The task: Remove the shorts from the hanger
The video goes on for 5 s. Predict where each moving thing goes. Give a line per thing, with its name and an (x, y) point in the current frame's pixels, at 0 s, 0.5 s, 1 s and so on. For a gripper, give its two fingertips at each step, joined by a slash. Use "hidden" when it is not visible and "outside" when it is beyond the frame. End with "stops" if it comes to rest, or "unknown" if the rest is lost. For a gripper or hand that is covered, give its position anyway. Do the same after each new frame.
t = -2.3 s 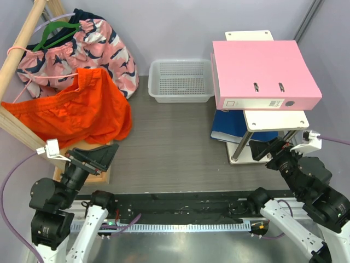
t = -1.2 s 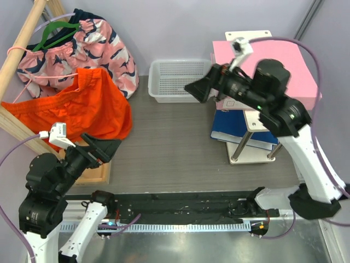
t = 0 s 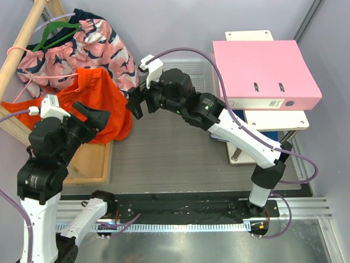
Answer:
orange shorts: (81, 113) (81, 113) (81, 113) (80, 112) (80, 112) (80, 112) (79, 111) (72, 108) (66, 108) (72, 116) (86, 120)
pink wire hanger: (42, 84) (42, 84) (42, 84) (42, 84) (42, 84) (42, 84) (42, 80) (35, 73) (28, 73) (45, 83) (75, 95)
robot's left gripper: (95, 122)/(109, 111) (91, 99)/(102, 83) (76, 89)/(84, 73) (72, 84)/(78, 74) (66, 83)/(72, 69) (64, 77)/(69, 65) (65, 72)/(66, 68) (56, 62)/(56, 60) (45, 60)/(45, 58) (65, 75)/(65, 74) (101, 88)/(101, 87)
robot's right gripper: (128, 105)/(146, 91) (141, 99)/(161, 85) (142, 96)/(162, 83) (140, 98)/(161, 87) (139, 100)/(159, 90) (139, 100)/(160, 90) (140, 98)/(161, 89) (140, 98)/(162, 88) (141, 98)/(162, 89) (141, 101)/(161, 91) (152, 100)/(173, 88)

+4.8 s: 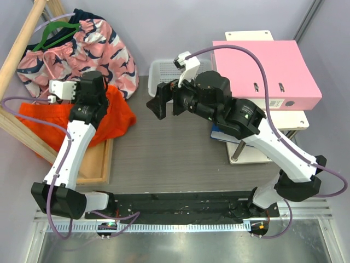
orange shorts: (79, 122) (97, 120) (110, 122) (130, 127) (137, 124) (151, 130) (152, 130) (153, 131) (153, 132) (152, 135) (152, 140)
pink wire hanger: (61, 92) (97, 98) (135, 98) (160, 94) (167, 87) (175, 85) (176, 86) (172, 87) (166, 89) (163, 93) (160, 99)
robot's left gripper: (84, 84)/(84, 83) (115, 92)/(115, 92) (141, 97)/(142, 96) (148, 94)/(148, 93) (151, 89)/(151, 89) (151, 87)/(151, 86) (152, 88)/(152, 88) (120, 101)/(127, 98) (127, 113)/(138, 108) (131, 115)/(140, 111) (133, 125)/(141, 119)
robot's right gripper: (148, 103)/(169, 92) (155, 99)/(176, 88) (156, 96)/(178, 86) (163, 85)/(185, 80) (165, 69)/(184, 69) (169, 70)/(182, 68) (176, 61)/(177, 61) (169, 66)/(170, 66) (159, 69)/(161, 69) (156, 71)/(158, 70) (152, 83)/(154, 82)

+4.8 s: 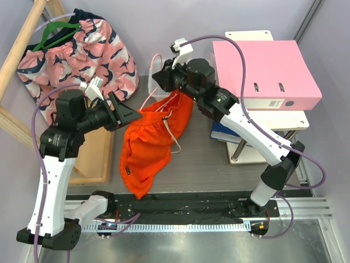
orange shorts: (151, 137) (153, 144) (152, 146) (151, 147) (150, 141) (151, 138) (150, 143) (139, 145) (137, 146) (154, 145) (155, 150)
pink wire hanger: (161, 95) (158, 105) (155, 107) (155, 107) (157, 96) (158, 85) (155, 88) (168, 91) (184, 94) (191, 100) (195, 106)
robot's left gripper: (133, 120)/(141, 115) (133, 124)/(139, 120) (133, 124)/(138, 120) (134, 126)/(137, 125) (129, 123)/(129, 123) (115, 129)/(116, 129) (124, 115)/(124, 115) (114, 93)/(114, 93) (150, 78)/(150, 78) (157, 99)/(157, 99) (142, 137)/(162, 138)
robot's right gripper: (154, 76)/(156, 75) (149, 87)/(151, 86) (145, 89)/(147, 88) (145, 89)/(146, 88) (153, 77)/(155, 76) (168, 59)/(170, 59) (158, 61)/(159, 62) (180, 64)/(181, 65) (183, 68)/(184, 68) (192, 69)/(193, 70) (193, 73)/(194, 73)

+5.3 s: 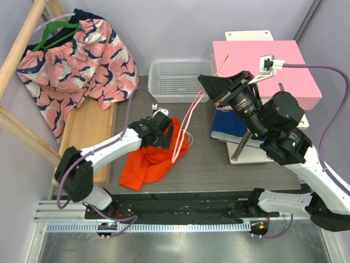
orange shorts: (155, 153) (158, 152) (158, 152) (156, 153) (159, 150) (172, 119) (178, 78) (189, 66) (184, 78) stops
pink wire hanger: (197, 108) (194, 112) (193, 114) (192, 117) (194, 120) (205, 119) (215, 115) (222, 111) (229, 113) (229, 114) (208, 108)
robot's left gripper: (146, 139)/(165, 144) (158, 148)/(175, 156) (157, 153)/(170, 156) (160, 156)/(161, 156) (157, 147)/(158, 147) (167, 110)/(167, 110) (177, 58)/(178, 58) (184, 44)/(184, 44) (175, 75)/(175, 75) (172, 85)/(179, 81) (156, 76)/(171, 68)
robot's right gripper: (201, 76)/(202, 76) (199, 81)/(200, 81) (197, 83)/(198, 83) (196, 85)/(197, 85) (197, 89)/(198, 89) (206, 86)/(208, 86) (219, 80)/(220, 80) (226, 74)/(227, 74) (227, 74)/(228, 74) (222, 74)/(223, 74) (204, 74)/(205, 74)

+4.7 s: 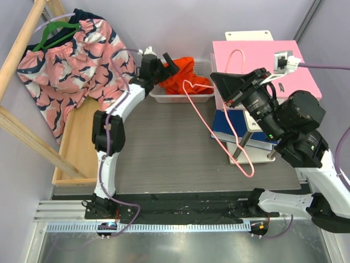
pink wire hanger: (223, 111) (194, 104) (159, 104) (153, 110) (151, 114) (163, 119) (166, 128) (159, 134) (149, 134) (139, 136) (133, 139)
robot's left gripper: (165, 76)/(179, 68) (151, 98)/(163, 93) (131, 120)/(144, 125) (133, 127)/(150, 129) (144, 130)/(158, 131) (120, 127)/(138, 133) (129, 126)/(146, 136) (146, 136)/(146, 136) (138, 137)/(139, 138) (130, 143)/(130, 143) (121, 148)/(121, 148)
robot's right gripper: (213, 73)/(214, 73) (187, 73)/(188, 72) (158, 72)/(159, 72) (148, 82)/(149, 81) (145, 85)/(146, 84) (148, 91)/(148, 90) (142, 113)/(142, 112) (140, 117)/(140, 116) (147, 124)/(155, 114) (172, 121)/(182, 107) (188, 112)/(201, 99)

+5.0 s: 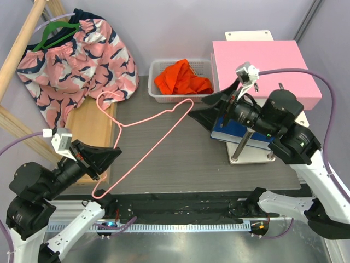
pink wire hanger: (133, 140) (132, 138) (132, 138) (129, 138) (131, 139) (133, 141) (137, 142) (145, 118) (117, 107) (81, 98) (57, 97)
robot's left gripper: (121, 148)/(121, 148) (122, 146)/(122, 146) (121, 147)/(122, 147) (118, 148)/(118, 148) (120, 149)/(120, 149) (122, 150)/(122, 150) (124, 154)/(124, 155) (109, 144)/(122, 150) (101, 156)/(114, 160) (98, 164)/(109, 168) (96, 170)/(106, 174)
robot's right gripper: (189, 111)/(202, 98) (182, 110)/(191, 104) (186, 106)/(191, 101) (189, 106)/(193, 101) (180, 101)/(184, 97) (181, 107)/(180, 102) (181, 113)/(181, 112) (184, 105)/(184, 104) (148, 91)/(148, 91) (98, 92)/(98, 91) (75, 97)/(75, 96)

